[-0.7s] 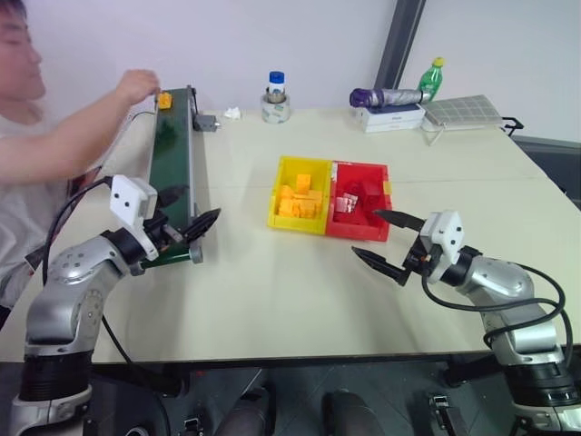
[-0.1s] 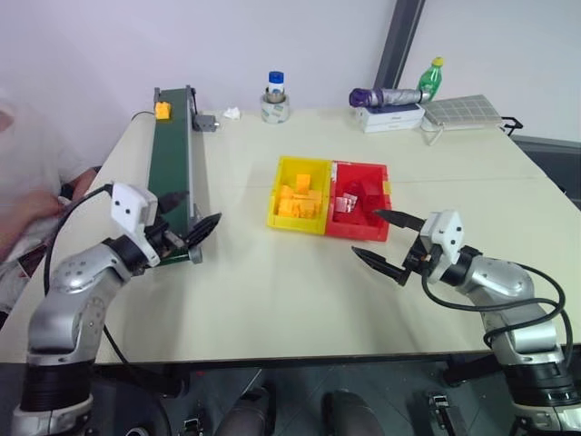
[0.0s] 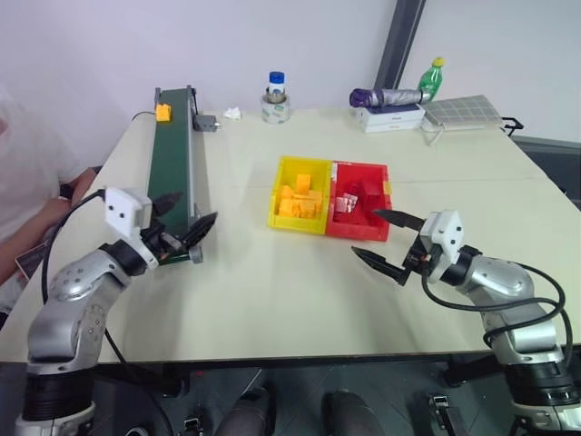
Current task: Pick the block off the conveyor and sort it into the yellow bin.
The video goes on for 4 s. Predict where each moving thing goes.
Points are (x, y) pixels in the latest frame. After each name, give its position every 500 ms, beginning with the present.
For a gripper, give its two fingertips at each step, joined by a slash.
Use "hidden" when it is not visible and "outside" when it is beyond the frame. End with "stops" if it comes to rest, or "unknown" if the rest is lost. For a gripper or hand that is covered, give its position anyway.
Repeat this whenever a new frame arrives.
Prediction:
yellow-orange toy block: (163, 113) (169, 122) (171, 133) (169, 145) (167, 158) (165, 174) (164, 188) (199, 182) (290, 154)
left gripper: (182, 193)/(218, 213) (129, 209)/(177, 215) (105, 215)/(158, 213) (108, 210)/(161, 208) (106, 204)/(158, 202) (116, 190)/(163, 192) (139, 186)/(172, 185) (187, 179)/(206, 178) (281, 150)/(299, 151)

